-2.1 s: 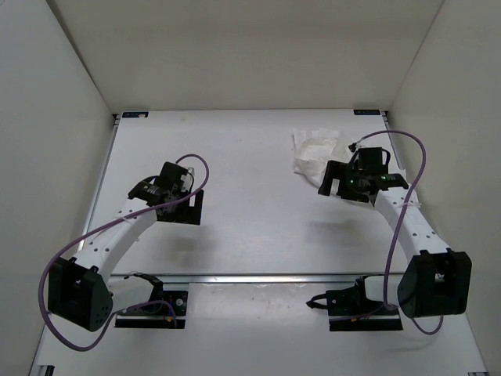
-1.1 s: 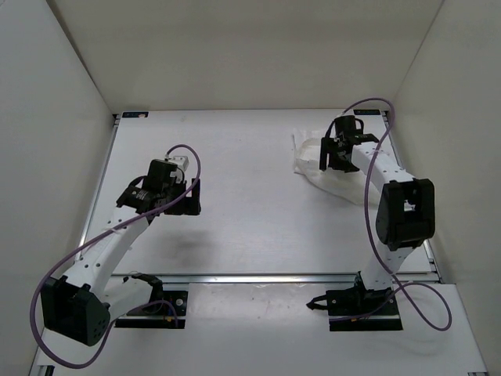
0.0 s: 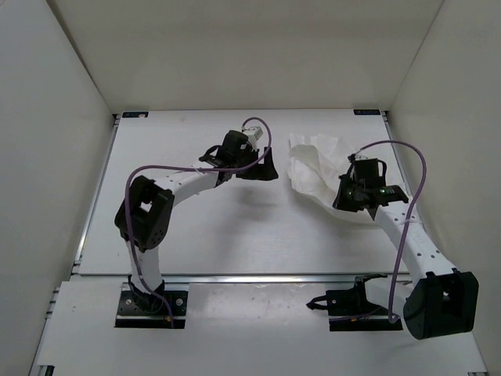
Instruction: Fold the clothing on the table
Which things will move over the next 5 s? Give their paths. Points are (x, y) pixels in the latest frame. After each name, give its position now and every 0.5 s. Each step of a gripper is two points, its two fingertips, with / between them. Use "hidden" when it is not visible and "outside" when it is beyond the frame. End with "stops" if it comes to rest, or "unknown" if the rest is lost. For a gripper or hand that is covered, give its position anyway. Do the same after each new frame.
white pleated skirt: (337, 177) (335, 186) (334, 185) (307, 184) (267, 178) (266, 168) (257, 205) (252, 185) (262, 160) (270, 187) (265, 217)
robot's left gripper: (258, 175)/(277, 176) (277, 161)/(295, 164) (281, 163)/(281, 163) (235, 151)/(235, 151) (213, 177)/(213, 177) (213, 65)/(213, 65) (209, 204)/(209, 204) (204, 209)/(204, 209) (215, 79)/(215, 79) (218, 209)/(218, 209) (206, 214)/(206, 214)
robot's right gripper: (334, 204)/(336, 204) (325, 215)/(327, 215) (331, 210)/(333, 211) (335, 176)/(337, 176) (309, 187)/(310, 187) (338, 79)/(340, 79) (306, 221)/(307, 221) (301, 207)/(302, 207) (328, 88)/(330, 87) (316, 215)/(317, 215) (302, 218)/(303, 219)

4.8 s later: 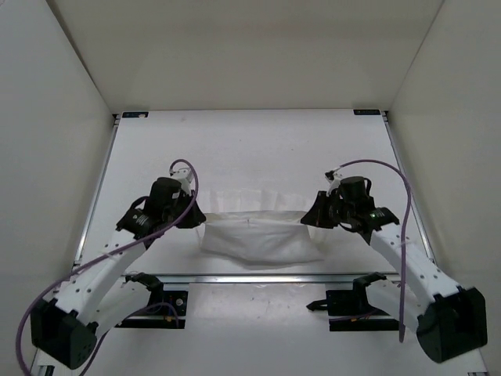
white pleated skirt: (261, 227) (272, 202) (276, 193) (276, 193) (275, 194) (273, 195) (270, 197) (269, 197) (268, 197) (264, 196) (260, 196)
robot's left gripper: (204, 217)/(204, 217) (216, 188)/(216, 188) (206, 170)/(228, 170) (232, 183)/(232, 183) (247, 185)/(247, 185) (241, 184)/(241, 184) (235, 200)/(235, 200) (235, 201)/(235, 201) (236, 200)/(236, 200) (250, 194)/(250, 194) (257, 190)/(257, 190)
robot's right gripper: (303, 220)/(305, 221) (307, 199)/(308, 200) (315, 177)/(336, 182) (301, 204)/(303, 204) (304, 195)/(305, 195) (311, 196)/(312, 197) (310, 195)/(333, 198) (311, 204)/(333, 207) (314, 199)/(316, 199) (299, 160)/(301, 159) (255, 194)/(257, 194)

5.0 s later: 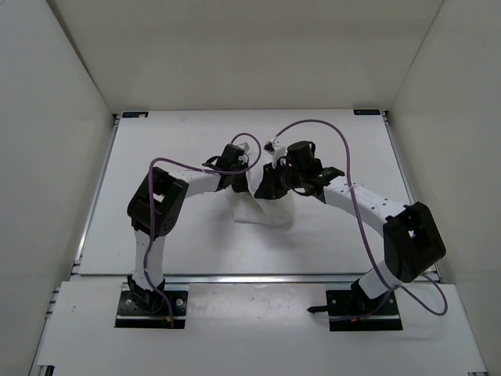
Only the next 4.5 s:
white pleated skirt: (260, 196) (256, 197) (253, 198) (250, 197) (247, 196) stops
robot's left gripper: (257, 190)/(257, 190) (236, 194)/(236, 194) (223, 209)/(223, 209) (228, 213)/(228, 213) (224, 211)/(224, 211) (214, 173)/(215, 173) (235, 223)/(235, 223) (221, 210)/(236, 207) (189, 195)/(214, 196) (180, 205)/(205, 208)
robot's right gripper: (255, 195)/(256, 195) (250, 195)/(251, 194) (242, 192)/(244, 191) (228, 209)/(229, 208) (225, 199)/(234, 194) (257, 185)/(258, 184) (256, 202)/(257, 202) (260, 179)/(278, 176) (289, 178)/(316, 176) (294, 184)/(321, 183)

